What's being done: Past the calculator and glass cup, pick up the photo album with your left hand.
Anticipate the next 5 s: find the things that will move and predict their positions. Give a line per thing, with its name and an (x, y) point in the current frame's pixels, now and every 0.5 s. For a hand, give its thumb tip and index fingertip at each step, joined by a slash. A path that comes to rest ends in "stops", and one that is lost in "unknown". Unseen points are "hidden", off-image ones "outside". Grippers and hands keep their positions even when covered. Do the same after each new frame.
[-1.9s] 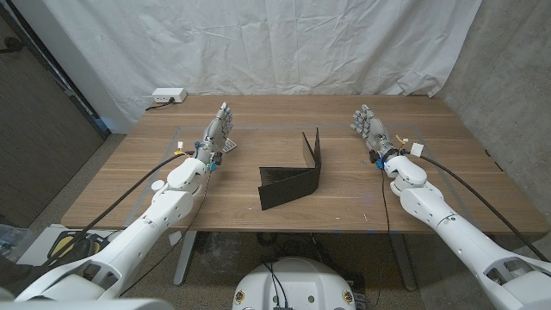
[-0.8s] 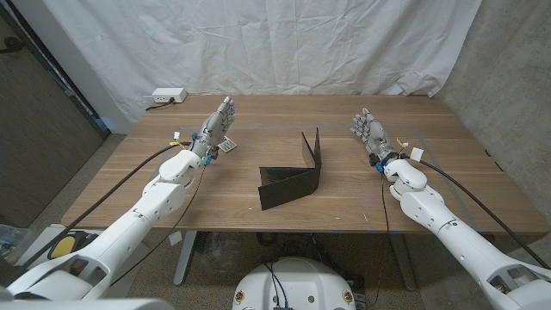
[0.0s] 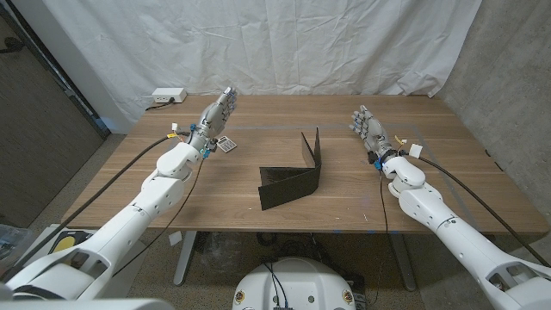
left robot hand: (229, 88)/(233, 90) (232, 83)/(237, 83) (237, 81)/(240, 78) (240, 80)/(243, 75) (244, 81)/(246, 73) (250, 82)/(250, 70) (256, 85)/(254, 68) (260, 89)/(257, 67) (264, 93)/(260, 66) (268, 96)/(263, 65) (272, 99)/(268, 66)
right robot hand: (362, 106)/(356, 112) (362, 104)/(356, 110) (364, 102)/(357, 109) (365, 101)/(358, 108) (366, 101)/(359, 107) (367, 101)/(360, 107) (369, 101)/(361, 107) (371, 101)/(363, 107) (372, 101)/(364, 106) stops

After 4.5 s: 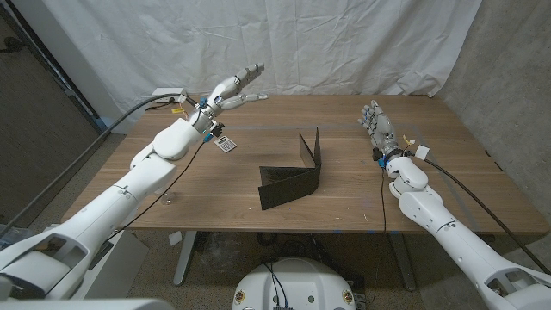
left robot hand: (268, 96)/(263, 65) (272, 99)/(268, 66) (276, 101)/(274, 68) (279, 104)/(279, 70) (282, 107)/(282, 73) (285, 111)/(286, 76) (287, 115)/(290, 79) (290, 120)/(294, 82) (292, 124)/(299, 85) (295, 127)/(303, 87) (297, 128)/(306, 88)

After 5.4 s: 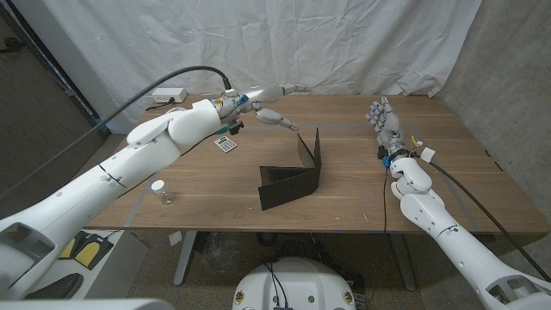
left robot hand: (299, 129)/(310, 90) (299, 133)/(313, 94) (300, 137)/(316, 99) (300, 140)/(318, 103) (299, 142)/(320, 106) (297, 144)/(321, 109) (295, 146)/(321, 113) (293, 149)/(322, 116) (293, 151)/(324, 119) (295, 154)/(326, 124) (297, 158)/(328, 130)

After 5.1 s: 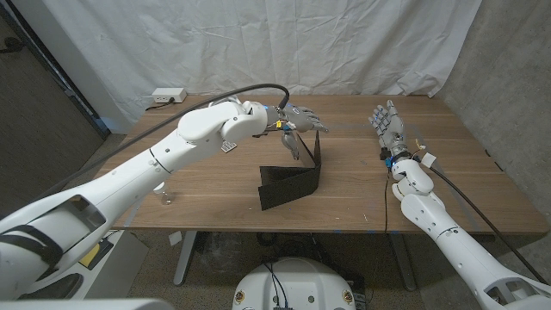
left robot hand: (297, 158)/(328, 131) (299, 162)/(330, 136) (301, 165)/(333, 142) (301, 167)/(334, 146) (300, 168)/(332, 150) (300, 169)/(331, 153) (301, 169)/(331, 155) (303, 168)/(330, 157) (305, 168)/(328, 159) (308, 167)/(328, 159) (311, 165)/(327, 159)

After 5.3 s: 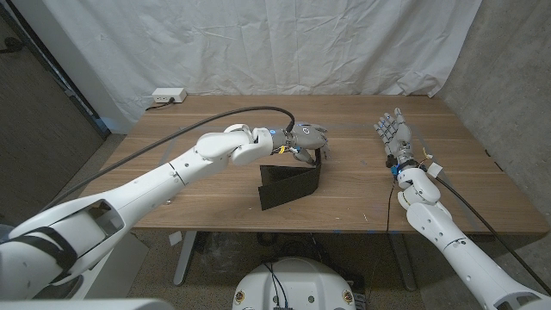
black photo album: (298, 175) (296, 175) (294, 175) (291, 174) (292, 170) (292, 166) (292, 163) (292, 159) (290, 156) (289, 152) (289, 147)
left robot hand: (313, 164)/(325, 159) (313, 162)/(319, 159) (310, 160)/(315, 159) (309, 160)/(313, 158) (310, 158)/(315, 156) (311, 155)/(317, 154) (312, 151)/(318, 151) (311, 146)/(318, 146) (311, 141)/(317, 142) (310, 135)/(316, 138) (310, 129)/(316, 132)

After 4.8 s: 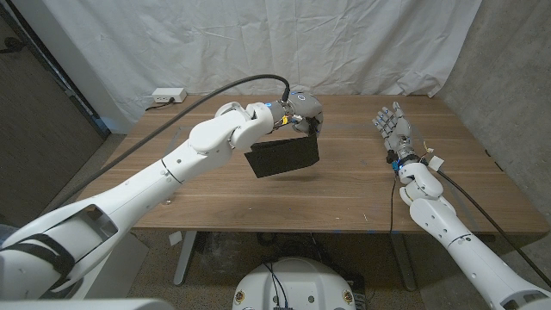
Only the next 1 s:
left robot hand: (310, 132)/(316, 134) (309, 126)/(315, 129) (308, 119)/(314, 122)

